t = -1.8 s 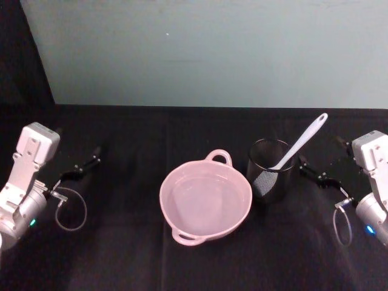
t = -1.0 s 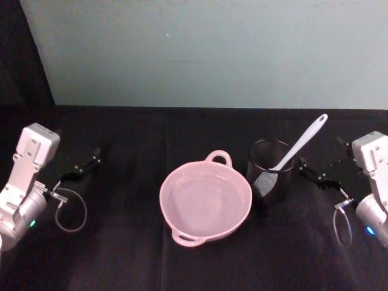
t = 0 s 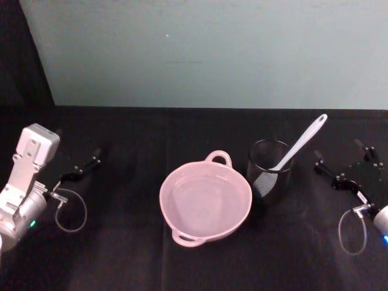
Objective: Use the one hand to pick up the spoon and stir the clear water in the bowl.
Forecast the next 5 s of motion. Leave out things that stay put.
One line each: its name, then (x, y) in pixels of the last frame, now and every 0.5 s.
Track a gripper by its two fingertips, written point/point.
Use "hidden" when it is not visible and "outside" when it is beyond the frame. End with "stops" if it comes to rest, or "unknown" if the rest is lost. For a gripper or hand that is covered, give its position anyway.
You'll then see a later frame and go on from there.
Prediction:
pale blue spatula spoon: (287, 158) (287, 158) (287, 158) (287, 158) (288, 148) (285, 137) (265, 119) (237, 130) (221, 144) (220, 144) (201, 145)
robot's right gripper: (315, 143)/(353, 132) (309, 123)/(336, 125) (302, 107)/(322, 114) (308, 109)/(318, 112) (314, 108)/(317, 108) (303, 82)/(307, 82) (280, 55)/(285, 52) (230, 76)/(233, 74) (217, 92)/(220, 89) (217, 92)/(220, 89) (201, 90)/(204, 86)

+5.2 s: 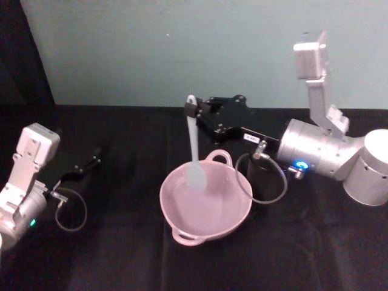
pale blue spatula spoon: (194, 145) (184, 167) (192, 158) (205, 170) (195, 173) (198, 169) (220, 163) (209, 173) (193, 174) (207, 168) (216, 170)
robot's right gripper: (185, 99)/(188, 95) (174, 122)/(177, 118) (184, 113)/(187, 110) (207, 122)/(211, 119) (184, 135)/(188, 131) (186, 117)/(189, 114) (217, 114)/(220, 110) (205, 132)/(208, 128) (171, 126)/(174, 122) (193, 109)/(197, 106) (208, 125)/(211, 122)

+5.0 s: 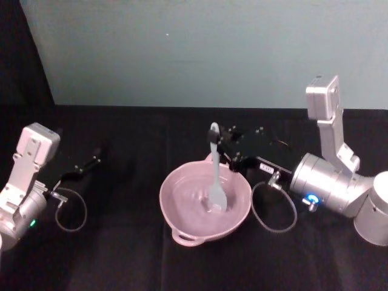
pale blue spatula spoon: (216, 170) (189, 175) (198, 159) (216, 164) (194, 172) (194, 163) (214, 152) (211, 161) (192, 167) (205, 156) (219, 160)
robot's right gripper: (208, 125)/(211, 122) (180, 132)/(184, 128) (191, 115)/(194, 112) (212, 120)/(216, 116) (176, 139)/(179, 134) (184, 112)/(187, 110) (220, 101)/(224, 99) (199, 125)/(203, 121) (166, 123)/(170, 119) (193, 110)/(197, 107) (211, 116)/(215, 113)

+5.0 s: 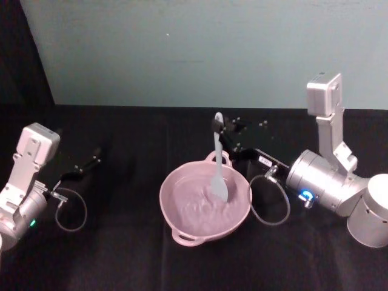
pale blue spatula spoon: (219, 160) (185, 180) (186, 162) (215, 160) (195, 174) (193, 167) (212, 145) (231, 123) (257, 117) (272, 117) (276, 130)
robot's right gripper: (211, 116)/(215, 113) (170, 135)/(173, 131) (178, 116)/(181, 113) (216, 112)/(220, 110) (185, 134)/(189, 130) (169, 128)/(173, 124) (199, 89)/(203, 85) (227, 70)/(232, 66) (256, 64)/(261, 60) (280, 60)/(285, 58) (281, 79)/(286, 78)

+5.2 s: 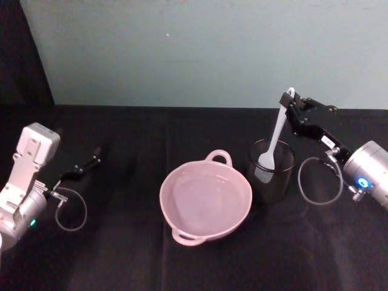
pale blue spatula spoon: (275, 138) (273, 149) (276, 153) (281, 156) (287, 158) stops
robot's right gripper: (283, 89)/(287, 87) (288, 99)/(291, 99) (292, 105)/(296, 104) (300, 109)/(306, 109) (305, 117)/(324, 119) (301, 143)/(330, 140) (320, 162)/(355, 146) (318, 145)/(353, 129) (313, 149)/(348, 132) stops

